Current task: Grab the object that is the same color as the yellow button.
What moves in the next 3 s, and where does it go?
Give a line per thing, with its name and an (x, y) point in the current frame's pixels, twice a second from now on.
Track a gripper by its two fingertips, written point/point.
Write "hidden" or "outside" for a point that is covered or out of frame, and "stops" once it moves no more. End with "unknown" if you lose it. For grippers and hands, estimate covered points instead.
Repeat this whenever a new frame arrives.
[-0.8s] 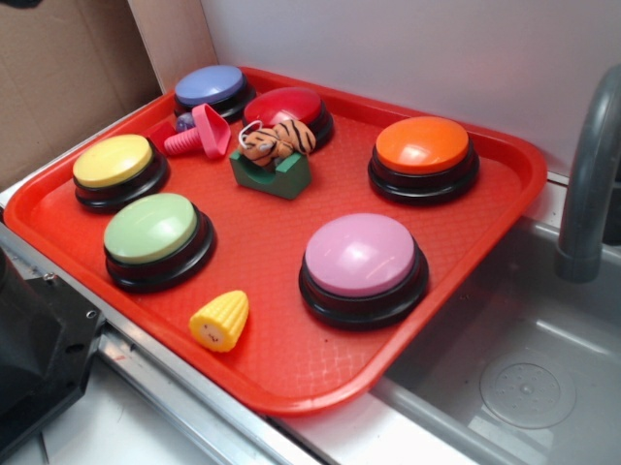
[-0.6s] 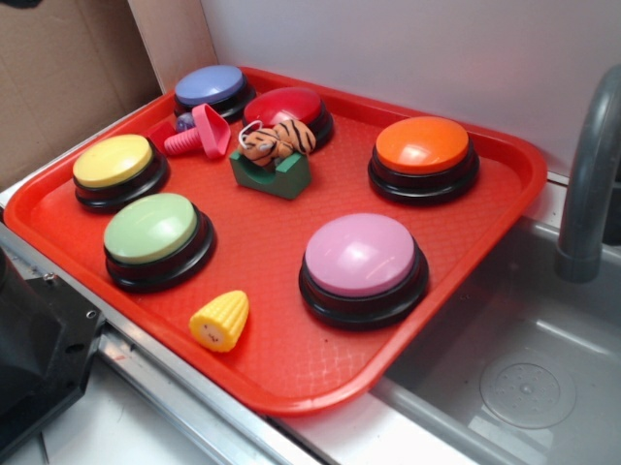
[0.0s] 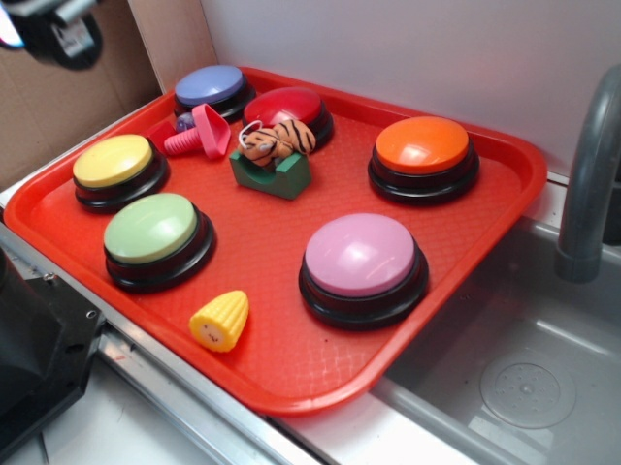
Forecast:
yellow toy corn: (219, 321) (219, 321) (219, 321) (221, 321) (223, 322) (197, 222) (181, 162)
robot's right gripper: (33, 45)/(84, 56) (120, 176)/(182, 184) (189, 266)/(256, 281) (210, 314)/(280, 332) (215, 328)/(275, 345) (207, 277)/(265, 290) (165, 128)/(219, 134)

